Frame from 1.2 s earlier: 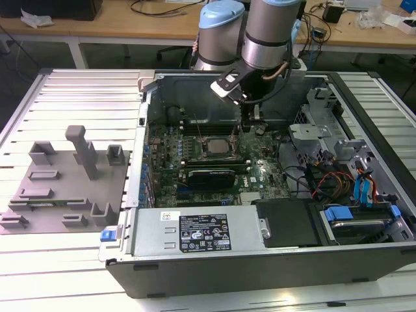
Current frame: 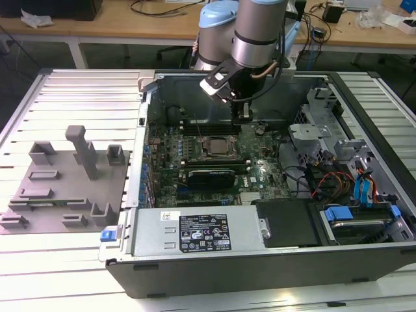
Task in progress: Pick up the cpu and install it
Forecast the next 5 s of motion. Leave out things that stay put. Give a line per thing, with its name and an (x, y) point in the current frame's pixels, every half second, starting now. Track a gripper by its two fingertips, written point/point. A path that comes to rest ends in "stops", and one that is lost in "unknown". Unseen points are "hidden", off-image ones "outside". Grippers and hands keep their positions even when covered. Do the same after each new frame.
gripper: (235, 130)/(235, 130) (234, 130)/(234, 130) (233, 131)/(233, 131) (230, 134)/(230, 134) (226, 137)/(226, 137) (223, 140)/(223, 139) stops

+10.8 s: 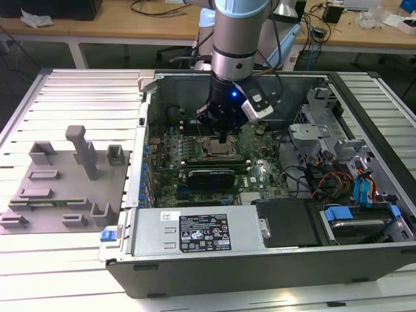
gripper: (221, 142)/(221, 142) (219, 143)/(219, 143) (212, 144)/(212, 144) (211, 144)/(211, 145) (208, 145)/(208, 145) (207, 148)/(207, 148) stops

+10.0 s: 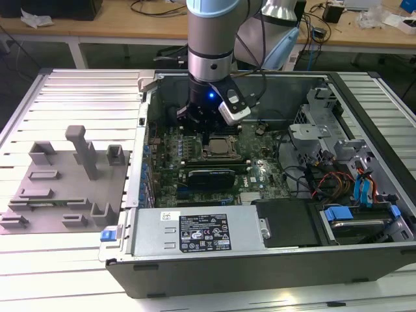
gripper: (205, 144)/(205, 144) (206, 144)/(206, 144) (209, 144)/(209, 144) (217, 144)/(217, 144) (221, 144)/(221, 144) (222, 142)/(221, 142) (222, 140)/(222, 140) stops

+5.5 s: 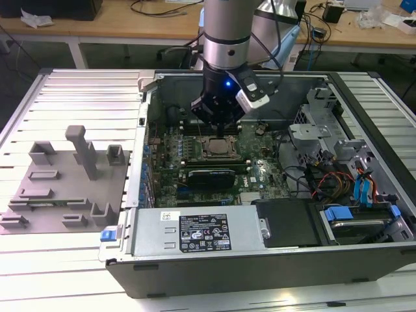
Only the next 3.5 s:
gripper: (219, 136)/(219, 136) (220, 133)/(220, 133) (220, 132)/(220, 132) (220, 132)/(220, 132) (218, 132)/(218, 132) (214, 131)/(214, 131) (209, 131)/(209, 131) (202, 131)/(201, 131)

